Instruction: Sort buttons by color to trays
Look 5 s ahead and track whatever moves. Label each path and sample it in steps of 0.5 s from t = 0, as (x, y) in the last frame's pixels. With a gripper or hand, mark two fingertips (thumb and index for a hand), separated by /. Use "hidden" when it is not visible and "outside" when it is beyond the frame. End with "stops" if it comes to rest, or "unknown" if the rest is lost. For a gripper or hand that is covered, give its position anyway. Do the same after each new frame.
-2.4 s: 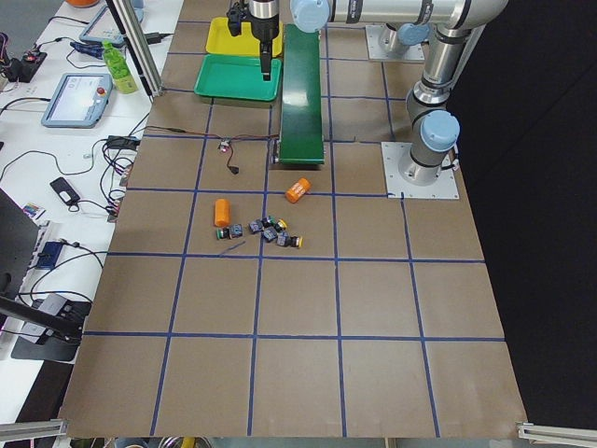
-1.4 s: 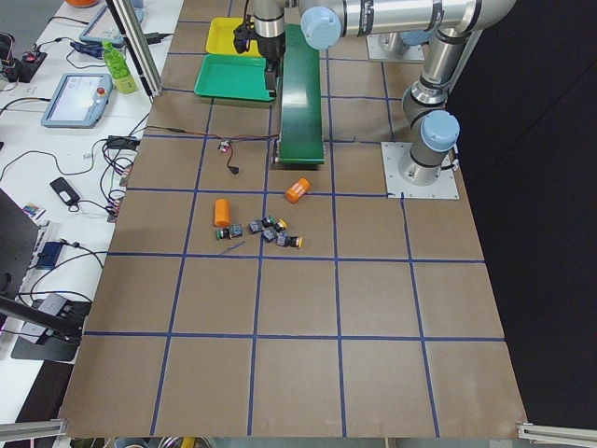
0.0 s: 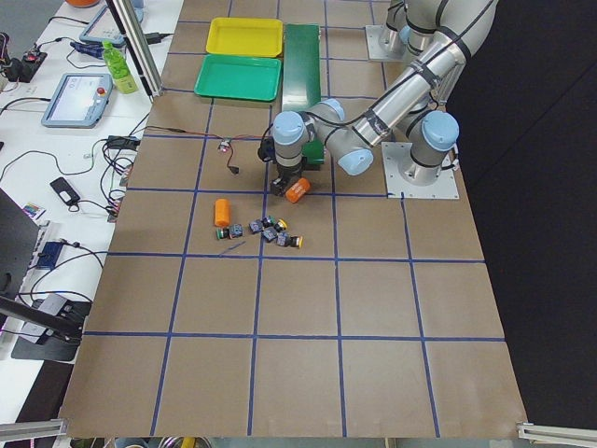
orange cylinder with white print: (298, 190) (298, 190) (299, 190) (298, 190) (296, 190) (297, 174) (298, 158) (299, 144) (300, 135) (300, 132) (300, 128)
robot's left gripper: (281, 194)/(298, 177) (287, 195)/(301, 177) (291, 195)/(305, 176) (293, 196)/(306, 177) (290, 197)/(303, 179) (293, 184)/(298, 165) (299, 153)/(298, 134) (301, 143)/(298, 124) (294, 138)/(291, 117) (288, 177)/(286, 154) (285, 227)/(286, 203)

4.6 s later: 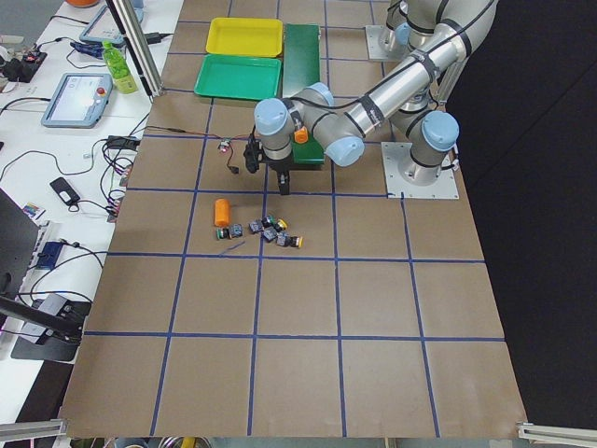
orange cylinder with white print: (300, 131) (300, 127) (300, 124) (300, 121) (300, 118) (300, 115) (300, 112) (300, 110) (300, 107) (300, 104) (300, 101)
yellow push button: (289, 241) (289, 241) (289, 241) (289, 234) (289, 220) (288, 205) (291, 160) (294, 136) (299, 133) (301, 130) (301, 126)
green drink bottle: (118, 68) (118, 68) (118, 68) (118, 68) (118, 68) (118, 68) (107, 51) (88, 34) (63, 17) (52, 10) (52, 10)
human hand: outside outside outside outside outside (102, 45)/(105, 38) (92, 39)/(103, 28) (76, 27)/(88, 17) (54, 12)/(63, 5) (44, 5)/(51, 0) (44, 5)/(51, 0)
robot's left gripper: (287, 195)/(285, 171) (285, 234)/(287, 210) (286, 248)/(291, 224) (283, 254)/(289, 232) (283, 244)/(286, 236) (284, 212)/(287, 204) (288, 159)/(289, 152) (294, 140)/(295, 133) (299, 141)/(299, 131) (290, 139)/(290, 119) (281, 172)/(282, 150)
robot's right gripper: outside outside outside outside outside outside outside outside outside (292, 1)/outside (293, 1)/outside

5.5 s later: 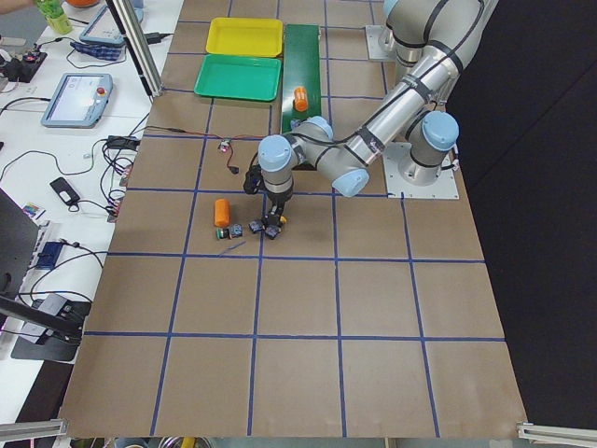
orange cylinder with white print: (300, 98) (300, 95) (300, 92) (300, 89) (300, 86) (300, 84) hidden hidden hidden hidden (301, 69)
yellow push button: (301, 123) (301, 120) (301, 117) (301, 114) (301, 111) (301, 108) hidden hidden (301, 96) stops
yellow push button: (275, 227) (275, 227) (275, 227) (275, 227) (275, 227) (276, 217) (283, 174) (289, 146) (296, 134) (299, 127) (299, 125)
robot's left gripper: (278, 222)/(287, 199) (272, 233)/(287, 213) (271, 236)/(287, 217) (267, 238)/(283, 219) (267, 239)/(282, 219) (269, 234)/(281, 218) (282, 197)/(290, 179) (290, 146)/(293, 129) (300, 135)/(297, 120) (301, 134)/(297, 116) (284, 142)/(282, 122)

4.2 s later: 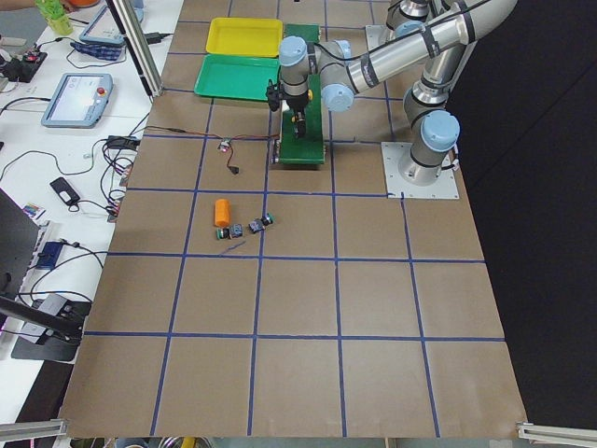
orange cylinder with white print: hidden (301, 69) (301, 67) (301, 64) (300, 61) (300, 59) (300, 57) (300, 54) (300, 51) (300, 49) (300, 46)
yellow push button: (301, 96) (301, 93) (301, 91) (301, 88) (301, 85) (301, 81) (301, 79) (301, 76) (301, 73) (301, 70) (301, 67)
yellow push button: (299, 128) (299, 126) (299, 123) (299, 120) (299, 116) (299, 113) (299, 110) (299, 107) (299, 104) (299, 101) (299, 98)
green drink bottle: (52, 10) (52, 10) hidden hidden hidden hidden hidden hidden hidden (28, 0) (47, 8)
robot's left gripper: (301, 134)/(298, 118) (297, 134)/(293, 115) (273, 159)/(274, 138) (258, 204)/(271, 184) (256, 228)/(276, 212) (254, 231)/(275, 215) (251, 231)/(272, 216) stops

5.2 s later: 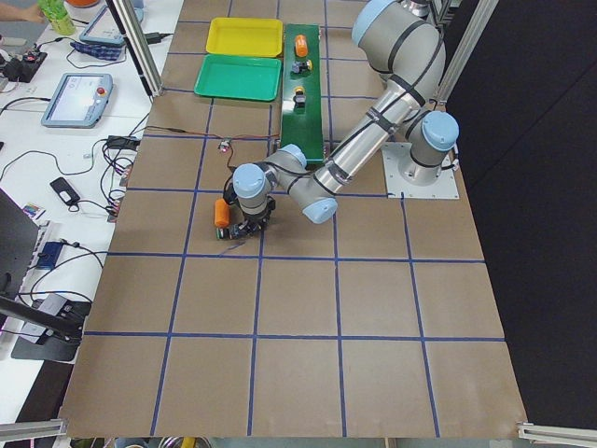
orange cylinder with white print: (300, 45) (300, 42) (300, 40) (300, 38) hidden hidden hidden hidden (300, 26) stops
yellow push button: (301, 66) (301, 64) (301, 62) hidden hidden hidden hidden hidden (275, 22) (262, 32) (256, 39)
yellow push button: (299, 96) (299, 93) (299, 90) hidden hidden hidden (299, 78) (299, 76) (299, 73) stops
green push button: (257, 224) (266, 197) (275, 170) (287, 142) (293, 134) (297, 129) (300, 125) hidden hidden hidden (300, 110)
robot's left gripper: (250, 234)/(268, 217) (261, 220)/(273, 204) (277, 178)/(283, 159) (291, 146)/(290, 129) (300, 130)/(296, 115) (304, 130)/(298, 113) (281, 127)/(277, 108) (240, 163)/(239, 142) (219, 198)/(219, 176) (217, 215)/(218, 192) (217, 218)/(218, 195)
robot's right gripper: (296, 1)/outside (297, 1)/outside (297, 4)/outside (297, 26)/(297, 14) (301, 48)/(300, 36) (303, 57)/(301, 45) (300, 57)/(299, 50) (295, 50)/(294, 46) (272, 22)/(272, 17) (256, 27)/(256, 22) (256, 47)/(256, 43)

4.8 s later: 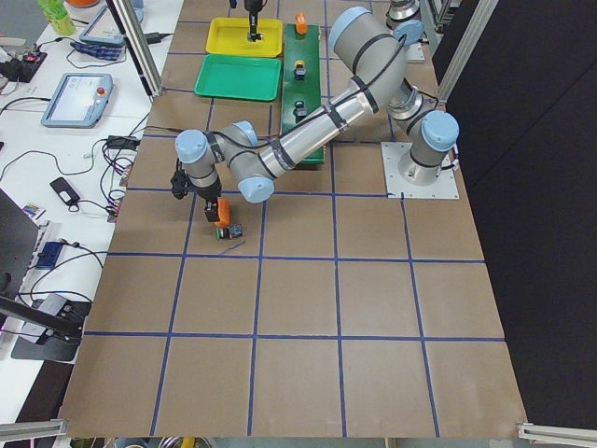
plain orange cylinder: (221, 212) (221, 212) (221, 212) (221, 212) (222, 211) (244, 185) (273, 152) (296, 127) (301, 125) (300, 121) (300, 118)
green push button: (299, 111) (300, 108) (300, 104) (300, 101) (300, 98) (300, 95) (300, 92) (300, 91) hidden (300, 85) (300, 83)
robot's left gripper: (218, 220)/(219, 197) (218, 217)/(219, 194) (218, 220)/(219, 197) (221, 222)/(221, 199) (222, 222)/(223, 200) (232, 194)/(234, 173) (273, 147)/(276, 128) (297, 134)/(299, 116) (300, 130)/(301, 112) (281, 134)/(281, 115) (248, 175)/(250, 154)
robot's right gripper: (254, 41)/(254, 36) (257, 48)/(257, 40) (274, 32)/(269, 19) (307, 32)/(291, 24) (313, 34)/(293, 32) (309, 40)/(289, 39) (310, 46)/(291, 44) (311, 52)/(292, 49) (308, 53)/(292, 51) (297, 46)/(290, 45) (278, 22)/(271, 20)

